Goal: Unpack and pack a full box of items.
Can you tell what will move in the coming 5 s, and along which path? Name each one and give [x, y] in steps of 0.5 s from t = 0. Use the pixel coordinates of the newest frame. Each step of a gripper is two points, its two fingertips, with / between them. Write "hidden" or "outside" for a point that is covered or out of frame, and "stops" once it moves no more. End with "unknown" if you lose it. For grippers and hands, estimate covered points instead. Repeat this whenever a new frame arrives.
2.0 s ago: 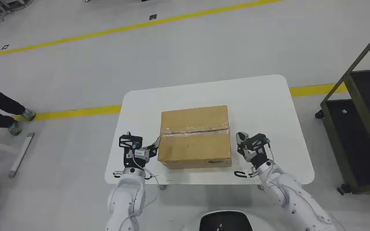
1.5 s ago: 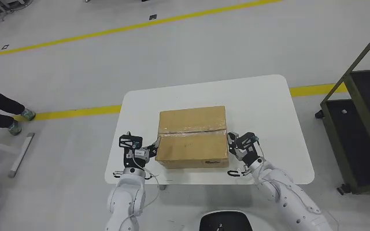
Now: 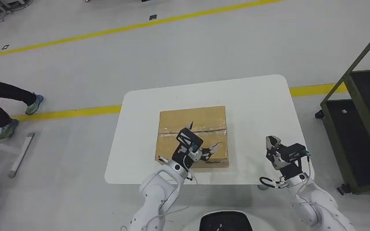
robot's left gripper: [190, 121]/[222, 145] [211, 118]/[237, 146] [211, 119]/[237, 147] [208, 116]/[232, 142] [210, 120]/[225, 137] [211, 123]/[225, 140] [211, 124]/[226, 144] [214, 125]/[221, 134] [213, 124]/[213, 124] [212, 123]/[227, 143] [205, 118]/[225, 145]
robot's right gripper: [267, 136]/[268, 136] [272, 138]/[273, 138] [271, 139]/[272, 139] [271, 139]/[271, 139] [272, 139]/[272, 139] [272, 139]/[272, 138] stops

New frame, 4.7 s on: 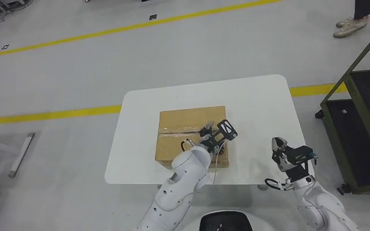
clear packing tape strip: [193, 132] [193, 132] [193, 132] [192, 132] [179, 128] [184, 136] [185, 136] [186, 136] [179, 133] [168, 127] [151, 124]
robot's left gripper: [207, 121]/[227, 147] [206, 116]/[224, 141] [210, 119]/[221, 135] [216, 125]/[216, 125] [200, 116]/[200, 116] [212, 127]/[213, 127] [207, 121]/[218, 132] [206, 123]/[216, 133] [210, 126]/[210, 126] [187, 105]/[187, 105] [137, 95]/[137, 95]
robot's right gripper: [273, 138]/[274, 138] [275, 138]/[275, 138] [275, 138]/[275, 138] [274, 137]/[275, 137] [270, 135]/[271, 135] [269, 130]/[269, 130] [242, 123]/[242, 123] [237, 123]/[237, 123] [240, 123]/[241, 123] [246, 125]/[246, 125] [246, 126]/[246, 126]

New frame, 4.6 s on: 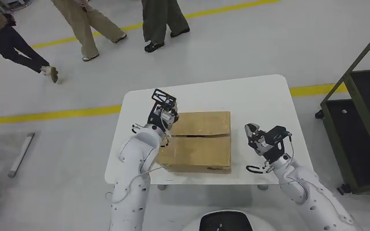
clear packing tape strip: [166, 126] [147, 124] [128, 122] [138, 129] [150, 137] stops
robot's left gripper: [176, 102]/[176, 102] [130, 96]/[130, 96] [113, 112]/[115, 112] [84, 124]/[118, 123] [139, 109]/[170, 121] [192, 120]/[219, 144] [192, 120]/[218, 144] [182, 116]/[204, 139] [183, 108]/[201, 133] [183, 111]/[198, 138] [187, 109]/[198, 128]
robot's right gripper: [245, 125]/[246, 125] [246, 127]/[247, 126] [247, 127]/[248, 127] [247, 128]/[247, 128] [251, 130]/[252, 130] [260, 133]/[260, 133] [260, 135]/[260, 135] [262, 135]/[262, 135] [263, 135]/[263, 135] stops

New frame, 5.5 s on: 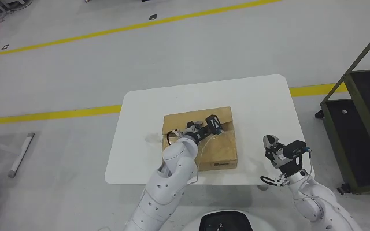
robot's left gripper: [199, 124]/[199, 124] [199, 119]/[203, 127] [191, 80]/[208, 109] [195, 70]/[209, 99] [198, 76]/[208, 104] [196, 79]/[213, 105] [176, 96]/[200, 121] [163, 111]/[185, 140] stops
robot's right gripper: [265, 136]/[265, 136] [267, 136]/[267, 136] [269, 137]/[269, 137] [274, 138]/[274, 138] [272, 138]/[273, 138] [273, 136]/[274, 136] [263, 139]/[263, 139] [248, 151]/[248, 151] [247, 146]/[247, 146] [244, 145]/[244, 144] [237, 136]/[237, 136]

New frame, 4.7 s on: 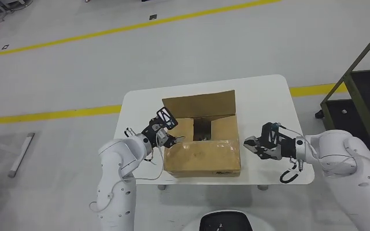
brown cardboard box: [201, 136] [201, 136] [201, 136] [201, 136] [201, 136] [201, 136] [201, 136] [201, 136] [200, 138] [200, 142] [201, 144]
robot's left gripper: [163, 111]/[185, 140] [163, 111]/[185, 140] [163, 111]/[185, 140] [163, 111]/[185, 140] [163, 111]/[185, 140] [163, 111]/[185, 140] [163, 111]/[185, 140] [162, 109]/[184, 138] [172, 118]/[189, 150] [174, 122]/[189, 155] [178, 128]/[190, 164]
robot's right gripper: [244, 145]/[244, 144] [234, 129]/[234, 129] [228, 136]/[232, 129] [230, 139]/[235, 129] [225, 146]/[230, 134] [222, 156]/[226, 143] [226, 166]/[225, 152] [228, 159]/[228, 159] [228, 160]/[228, 159] [234, 159]/[232, 137] [231, 139]/[231, 138]

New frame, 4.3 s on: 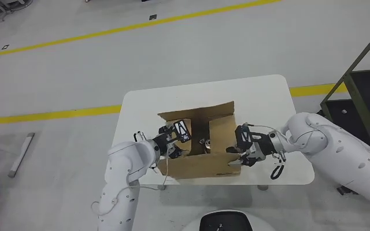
brown cardboard box: [200, 141] [200, 143] [201, 145] [203, 146] [206, 144] [207, 142] [206, 139] [205, 135] [205, 133] [206, 138] [208, 145]
robot's left gripper: [173, 120]/[188, 154] [178, 125]/[191, 161] [174, 128]/[187, 163] [171, 125]/[185, 161] [170, 124]/[184, 159] [170, 123]/[183, 158] [169, 123]/[182, 159] [165, 121]/[179, 156] [163, 120]/[178, 155] [164, 119]/[180, 153] [167, 119]/[182, 154]
robot's right gripper: [229, 166]/[228, 151] [235, 144]/[235, 136] [223, 126]/[223, 125] [214, 136]/[214, 136] [211, 142]/[211, 142] [209, 111]/[209, 111] [208, 102]/[208, 102] [207, 97]/[207, 97] [206, 100]/[206, 100] [201, 111]/[201, 110] [206, 142]/[206, 141]

